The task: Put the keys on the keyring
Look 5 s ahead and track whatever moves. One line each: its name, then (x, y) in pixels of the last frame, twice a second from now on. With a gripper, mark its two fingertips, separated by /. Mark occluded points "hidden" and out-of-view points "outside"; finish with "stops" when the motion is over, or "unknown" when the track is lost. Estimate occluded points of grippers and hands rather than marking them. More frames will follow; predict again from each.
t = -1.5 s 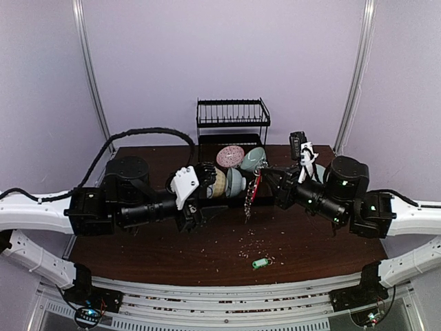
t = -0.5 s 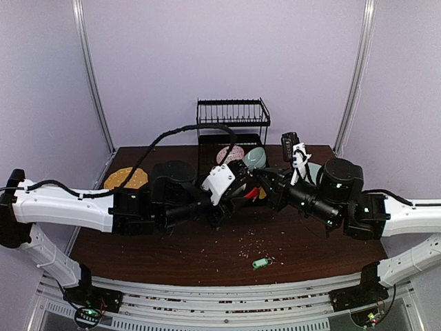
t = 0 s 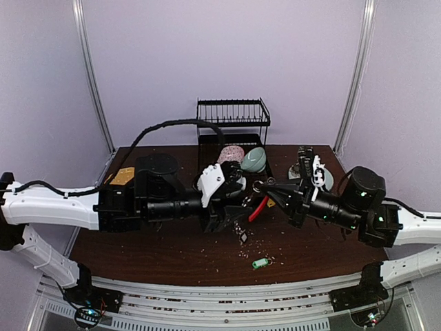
large metal keyring with red handle: (253, 203) (256, 201) (259, 198) (255, 196) (246, 194) (243, 195) (239, 198) (235, 223) (233, 240) (236, 227) (247, 206)
left gripper: (252, 209)/(245, 200) (254, 212)/(248, 203) (256, 215)/(250, 206) (258, 214)/(249, 205) (260, 210)/(247, 201) (247, 196)/(241, 193) (233, 199)/(231, 199) (227, 222)/(225, 226) (228, 238)/(226, 244) (230, 226)/(229, 232) (242, 203)/(242, 209)
right gripper: (259, 185)/(260, 188) (261, 182)/(261, 185) (262, 179)/(262, 183) (259, 177)/(259, 181) (252, 177)/(252, 180) (251, 175)/(251, 179) (261, 177)/(262, 180) (262, 182)/(262, 190) (247, 207)/(247, 216) (244, 223)/(246, 230) (261, 203)/(262, 211)

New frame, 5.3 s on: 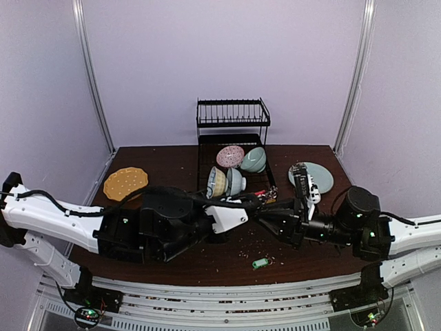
large metal keyring with red handle: (254, 199) (253, 200) (253, 201) (256, 207) (256, 238) (253, 249) (255, 243) (253, 243) (254, 240) (253, 241) (246, 248)
left gripper: (251, 200)/(251, 205) (251, 199)/(251, 204) (251, 199)/(251, 204) (252, 199)/(252, 204) (249, 206)/(250, 218) (249, 229)/(250, 234) (253, 221)/(253, 228) (253, 219)/(253, 226) (254, 219)/(254, 224) (251, 220)/(251, 224) (243, 226)/(243, 230)
right gripper: (256, 209)/(256, 216) (257, 205)/(258, 211) (259, 200)/(260, 206) (262, 198)/(263, 202) (265, 221)/(265, 224) (260, 227)/(260, 231) (259, 224)/(259, 228) (257, 220)/(257, 224) (258, 218)/(259, 222) (262, 215)/(261, 226) (260, 216)/(259, 236)

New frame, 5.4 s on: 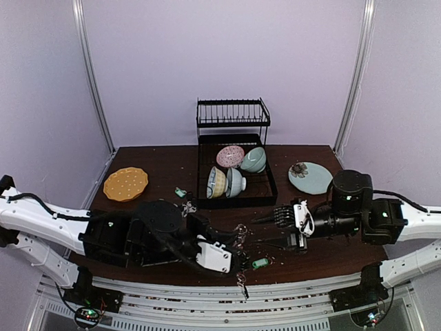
large metal keyring with red handle: (240, 253) (246, 250) (245, 248) (245, 248) (246, 248) (248, 250) (253, 255) (258, 259) (267, 257) (276, 253) (276, 253)
left gripper: (238, 234)/(237, 238) (238, 233)/(238, 237) (238, 232)/(238, 236) (240, 230)/(239, 235) (241, 229)/(241, 233) (243, 229)/(244, 234) (248, 231)/(249, 240) (252, 233)/(255, 245) (257, 224)/(260, 240) (262, 214)/(265, 232) (268, 219)/(270, 232)
right gripper: (251, 222)/(254, 242) (243, 226)/(245, 239) (243, 228)/(245, 237) (245, 228)/(245, 235) (246, 229)/(246, 234) (250, 231)/(250, 234) (258, 234)/(258, 238) (267, 238)/(267, 241) (274, 232)/(274, 236) (279, 223)/(279, 228) (276, 223)/(276, 227)

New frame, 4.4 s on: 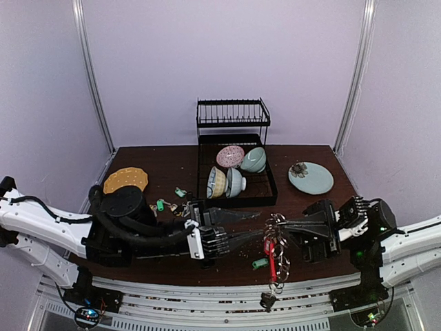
large metal keyring with red handle: (276, 253) (276, 253) (276, 250) (274, 247) (254, 241) (243, 238) (241, 242) (245, 243) (255, 249) (259, 250) (263, 251)
left gripper: (261, 214)/(264, 232) (267, 219)/(269, 232) (272, 219)/(273, 229) (276, 220)/(276, 224) (260, 223)/(260, 227) (251, 223)/(251, 227) (248, 224)/(248, 228) (246, 224)/(246, 228) (244, 218)/(248, 233) (248, 223)/(254, 236) (255, 228)/(256, 234)
right gripper: (280, 223)/(280, 228) (276, 223)/(276, 227) (277, 221)/(277, 225) (278, 219)/(278, 223) (277, 211)/(275, 227) (257, 219)/(260, 235) (251, 221)/(256, 233) (250, 223)/(251, 228) (255, 227)/(255, 230) (260, 228)/(260, 231) (260, 228)/(260, 231)

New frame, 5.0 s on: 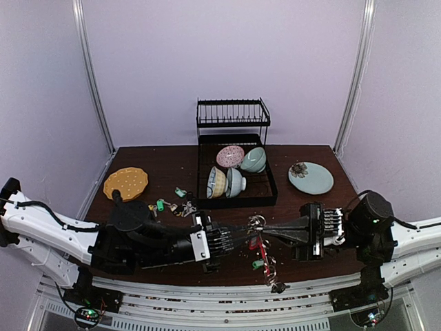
large metal keyring with red handle: (264, 251) (257, 253) (239, 259) (233, 261) (232, 261) (231, 260) (231, 257) (231, 254) (232, 249) (237, 247) (239, 252)
key with green tag: (261, 263) (261, 263) (261, 263) (261, 263) (261, 263) (261, 263) (261, 263) (260, 262) (260, 244) (257, 229) (251, 239)
left gripper: (256, 228)/(256, 233) (250, 233)/(250, 237) (236, 240)/(237, 244) (231, 243)/(231, 247) (230, 244)/(230, 248) (228, 242)/(228, 246) (227, 238)/(227, 242) (226, 234)/(226, 238) (228, 231)/(228, 235) (233, 231)/(233, 235) (236, 234)/(236, 238)
right gripper: (260, 228)/(260, 231) (267, 223)/(266, 237) (281, 206)/(278, 226) (282, 214)/(280, 230) (277, 232)/(279, 241) (271, 249)/(275, 255) (267, 258)/(270, 262) (267, 258)/(269, 261) (265, 238)/(267, 241) (260, 222)/(261, 225) (252, 232)/(253, 235)

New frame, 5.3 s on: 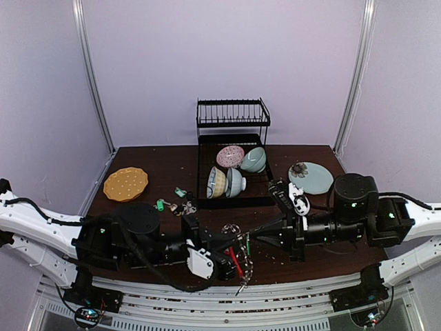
large metal keyring with red handle: (238, 254) (240, 253) (239, 252) (240, 251) (241, 250) (241, 251) (241, 251) (239, 248) (240, 242) (245, 238) (252, 237)
key with green tag: (247, 243) (245, 240) (245, 241) (251, 240) (246, 240) (245, 240) (244, 239) (243, 239) (243, 237) (247, 231) (255, 223)
left gripper: (236, 236)/(236, 240) (236, 236)/(236, 240) (236, 234)/(236, 238) (237, 234)/(237, 238) (237, 234)/(237, 238) (238, 234)/(238, 239) (238, 234)/(238, 238) (238, 231)/(238, 235) (239, 227)/(239, 232) (242, 223)/(242, 227) (245, 220)/(245, 224)
right gripper: (248, 233)/(249, 236) (246, 232)/(247, 235) (246, 234)/(247, 237) (252, 231)/(253, 233) (247, 232)/(249, 235) (246, 232)/(247, 235) (245, 232)/(247, 235) (244, 233)/(245, 236) (243, 230)/(244, 233) (246, 224)/(246, 230) (252, 219)/(249, 230)

